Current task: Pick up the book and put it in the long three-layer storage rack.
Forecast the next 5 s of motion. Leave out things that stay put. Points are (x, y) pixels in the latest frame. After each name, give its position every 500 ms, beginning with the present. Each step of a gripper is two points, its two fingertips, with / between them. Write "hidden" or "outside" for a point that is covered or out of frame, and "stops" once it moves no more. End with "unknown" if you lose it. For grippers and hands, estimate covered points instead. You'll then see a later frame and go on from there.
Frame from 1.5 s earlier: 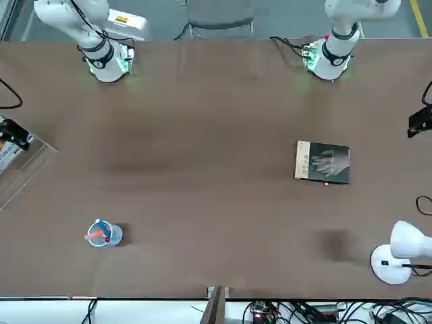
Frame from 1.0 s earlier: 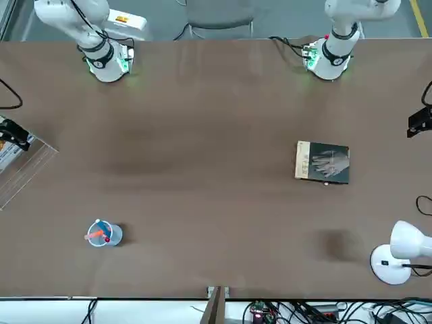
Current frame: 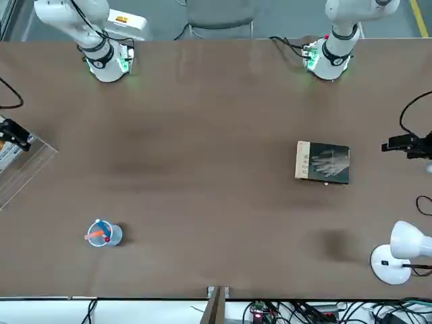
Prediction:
left gripper: (28, 151)/(11, 146) (29, 150)/(12, 145) (30, 149)/(13, 145) (36, 148)/(19, 143) (38, 146)/(20, 142) stops
right gripper: (382, 148)/(391, 146) (375, 154)/(389, 158) (367, 161)/(387, 170) (369, 165)/(384, 176) (364, 168)/(375, 179) (359, 171)/(367, 182) (354, 172)/(362, 182) (348, 173)/(355, 182) (346, 173)/(353, 182) (344, 174)/(350, 181) (340, 174)/(347, 181)

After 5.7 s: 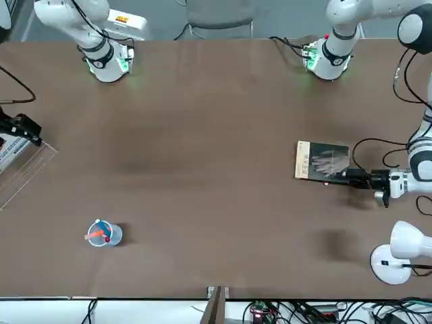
dark green book with hands on its cover: (323, 163) (323, 163) (323, 163) (322, 162) (321, 162) (321, 161) (317, 160) (313, 159) (308, 158) (286, 148) (269, 148)
right gripper: (335, 175)/(343, 181) (335, 175)/(342, 181) (335, 175)/(341, 181) (334, 176)/(338, 180) (333, 177)/(336, 180) (333, 177)/(335, 180) (330, 176)/(332, 179) (327, 176)/(329, 179) (323, 176)/(325, 178) (300, 167)/(302, 170) (284, 169)/(285, 171)

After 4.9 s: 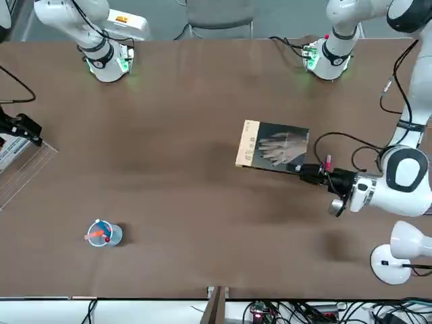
dark green book with hands on its cover: (273, 146) (253, 153) (228, 158) (203, 157) (180, 155) (170, 154) stops
left gripper: (41, 146)/(23, 142) (44, 148)/(26, 144) (49, 149)/(31, 146) (54, 155)/(36, 151) (67, 167)/(51, 161) (72, 165)/(61, 163) (65, 161)/(57, 165) (73, 169)/(66, 174) (93, 184)/(86, 186) (107, 183)/(102, 183) (121, 178)/(116, 179)
right gripper: (287, 167)/(288, 170) (271, 173)/(272, 176) (248, 177)/(249, 180) (223, 176)/(225, 178) (203, 172)/(204, 175) (192, 171)/(194, 173) stops

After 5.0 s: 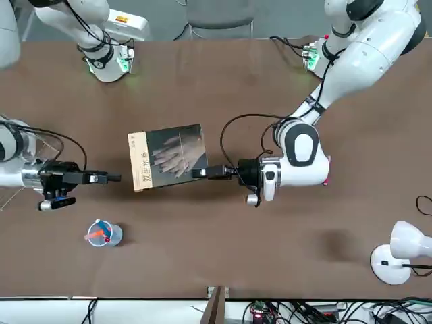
dark green book with hands on its cover: (169, 157) (169, 157) (169, 157) (169, 157) (169, 157) (169, 157) (169, 157) (167, 158) (162, 158) (158, 159) (153, 159)
left gripper: (121, 178)/(116, 179) (127, 171)/(124, 173) (133, 165)/(132, 168) (139, 160)/(138, 163) (144, 155)/(143, 158) (149, 151)/(147, 154) (153, 149)/(152, 151) (153, 147)/(153, 150) (148, 148)/(147, 150) (143, 148)/(143, 151) (139, 149)/(138, 152)
right gripper: (191, 173)/(192, 176) (191, 173)/(192, 176) (191, 173)/(192, 176) (191, 173)/(192, 176) (191, 173)/(192, 176) (191, 173)/(192, 176) (191, 173)/(193, 176) (191, 173)/(194, 176) (191, 173)/(195, 176) (193, 174)/(199, 178) (200, 178)/(208, 183)

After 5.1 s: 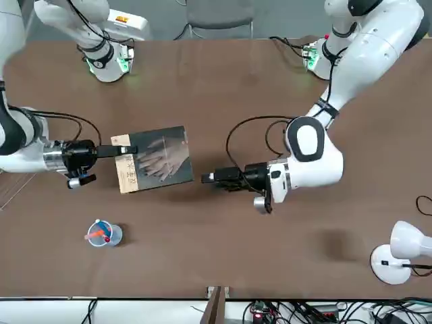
dark green book with hands on its cover: (153, 159) (122, 167) (90, 170) (57, 171) (36, 168) (18, 166) (8, 163) (2, 162) stops
left gripper: (138, 149)/(137, 152) (109, 155)/(108, 158) (78, 158)/(77, 160) (46, 159)/(45, 161) (23, 160)/(23, 162) (5, 161)/(5, 163) outside outside outside outside outside
right gripper: (201, 178)/(209, 184) (212, 179)/(232, 188) (242, 179)/(265, 189) (284, 180)/(304, 187) (301, 183)/(318, 187) (322, 186)/(334, 187) (349, 189)/(358, 184) (362, 186)/(368, 178) (365, 176)/(368, 166) (371, 160)/(371, 149) (375, 149)/(375, 136)

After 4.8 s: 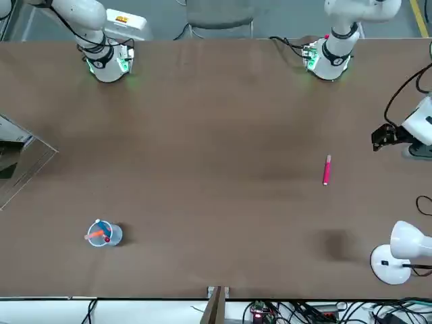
dark green book with hands on its cover: (1, 159) (1, 159) (1, 160) (1, 161) (1, 162) (1, 163) (1, 164) (1, 165) (1, 167) stops
right gripper: (374, 151)/(373, 138) (378, 144)/(377, 132) (383, 133)/(382, 120) (389, 131)/(388, 118) stops

